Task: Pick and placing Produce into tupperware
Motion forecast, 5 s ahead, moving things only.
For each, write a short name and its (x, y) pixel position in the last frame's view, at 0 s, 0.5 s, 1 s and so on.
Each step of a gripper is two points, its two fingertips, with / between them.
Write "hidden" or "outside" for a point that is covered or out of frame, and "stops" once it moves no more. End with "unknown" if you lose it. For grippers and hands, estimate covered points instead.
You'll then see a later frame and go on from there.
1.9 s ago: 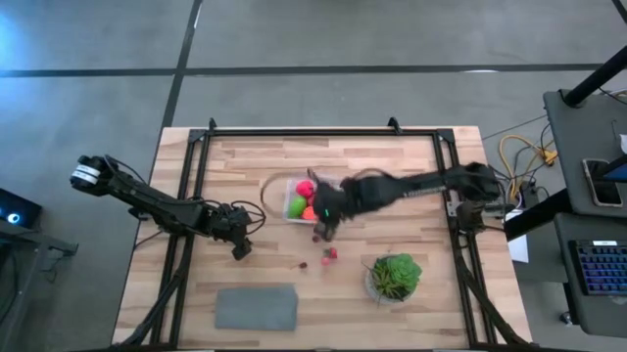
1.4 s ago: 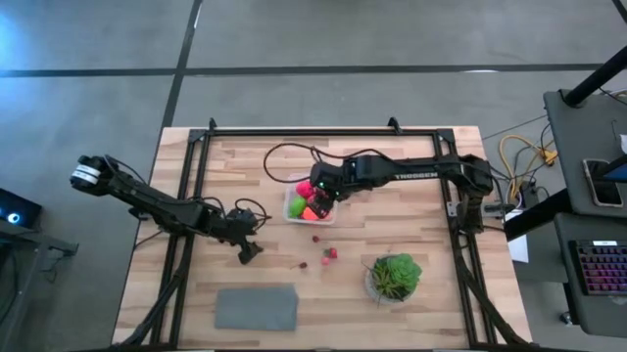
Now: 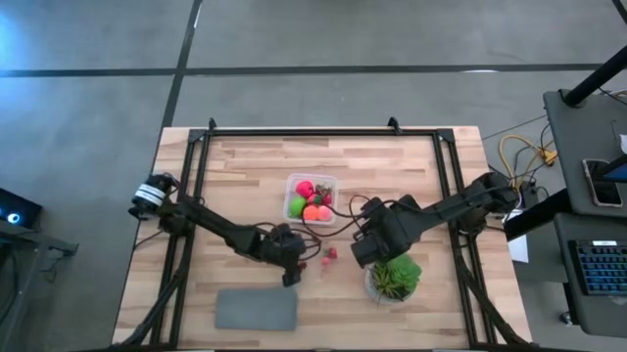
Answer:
dark red cherry: (303, 265) (303, 265) (303, 265) hidden hidden hidden hidden (313, 194) stops
robot's left gripper: (301, 250)/(305, 268) (302, 256)/(305, 268) (301, 256)/(303, 265) (305, 257)/(307, 265) (304, 256)/(305, 258) (309, 201)/(311, 206) (302, 204)/(308, 218) (264, 232)/(269, 247) (241, 248)/(248, 260) stops
robot's right gripper: (374, 218)/(388, 209) (373, 205)/(387, 195) (374, 197)/(388, 187) (374, 197)/(387, 188) (374, 197)/(387, 188) (374, 197)/(389, 189) (374, 192)/(390, 182) (337, 227)/(348, 215) (326, 247)/(334, 235) (335, 253)/(342, 241) (332, 256)/(339, 245)

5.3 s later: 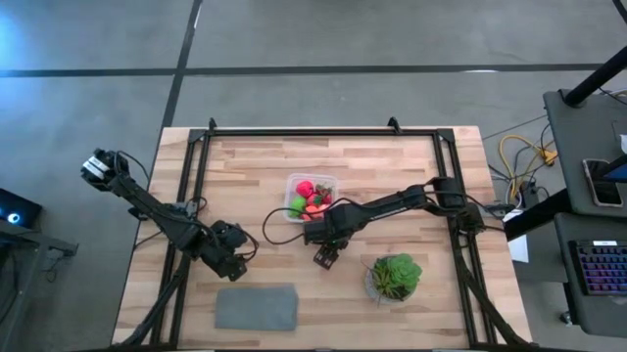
robot's left gripper: (242, 248)/(248, 261) (242, 248)/(248, 261) (245, 247)/(251, 259) (256, 242)/(262, 256) (287, 240)/(287, 257) (313, 234)/(313, 250) (317, 234)/(316, 250) (317, 237)/(316, 246) (317, 238)/(317, 246) (317, 241)/(317, 243) (328, 231)/(328, 233)
robot's right gripper: (330, 254)/(338, 243) (332, 253)/(337, 246) (315, 221)/(321, 214) (320, 198)/(331, 187) (348, 194)/(365, 181) (381, 181)/(400, 175) (385, 188)/(402, 182) stops

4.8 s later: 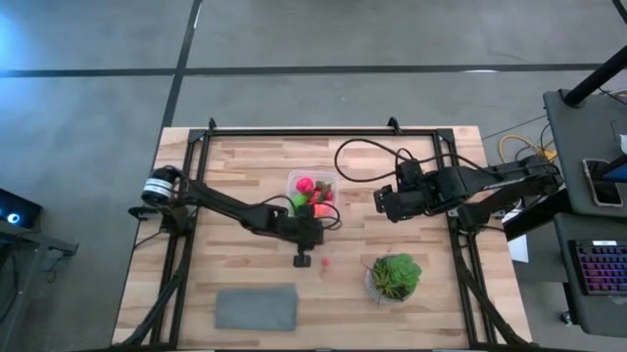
robot's left gripper: (320, 240)/(320, 242) (316, 201)/(317, 203) (307, 189)/(310, 195) (292, 204)/(298, 218) (263, 221)/(271, 234) (247, 224)/(255, 235) (241, 223)/(250, 233) stops
robot's right gripper: (384, 188)/(401, 183) (378, 190)/(395, 183) (364, 211)/(379, 201) (345, 224)/(357, 211) (340, 246)/(348, 231) (333, 269)/(338, 253) (326, 268)/(330, 247) (325, 271)/(330, 251) (321, 266)/(326, 247) (324, 268)/(327, 254) (326, 268)/(328, 259)

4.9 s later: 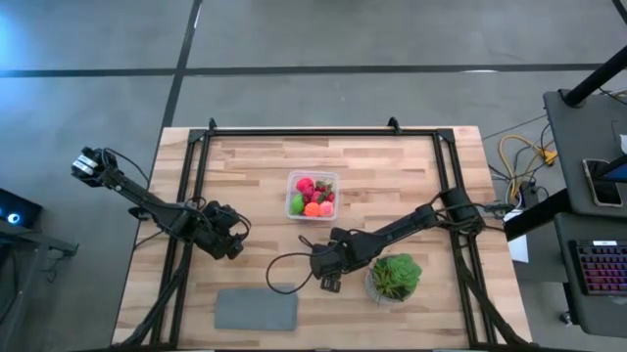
robot's left gripper: (240, 223)/(247, 235) (240, 223)/(247, 235) (240, 223)/(247, 235) (241, 223)/(248, 235) (247, 231)/(253, 242) (262, 227)/(261, 242) (253, 217)/(249, 230) (243, 209)/(238, 222) (246, 202)/(242, 213) (252, 205)/(248, 216) (254, 204)/(253, 217)
robot's right gripper: (326, 268)/(328, 259) (325, 265)/(328, 260) (314, 200)/(319, 196) (310, 196)/(320, 190) (309, 199)/(315, 188) (334, 231)/(336, 218) (380, 213)/(378, 202) (398, 211)/(394, 199) (397, 213)/(392, 203) (392, 206)/(388, 197) (390, 203)/(387, 193)

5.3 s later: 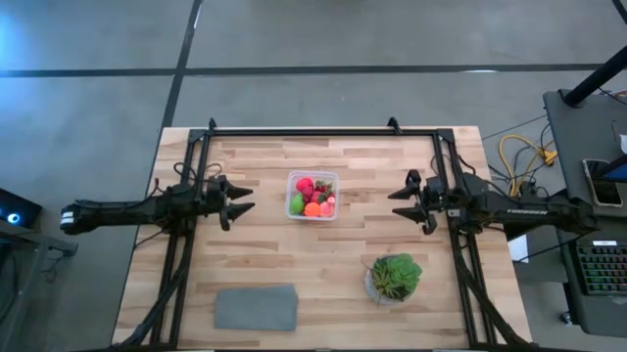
robot's right gripper: (391, 209)/(387, 196) (399, 221)/(393, 209) (398, 206)/(395, 195) (401, 221)/(397, 210) (400, 224)/(395, 212) (396, 220)/(392, 209) stops

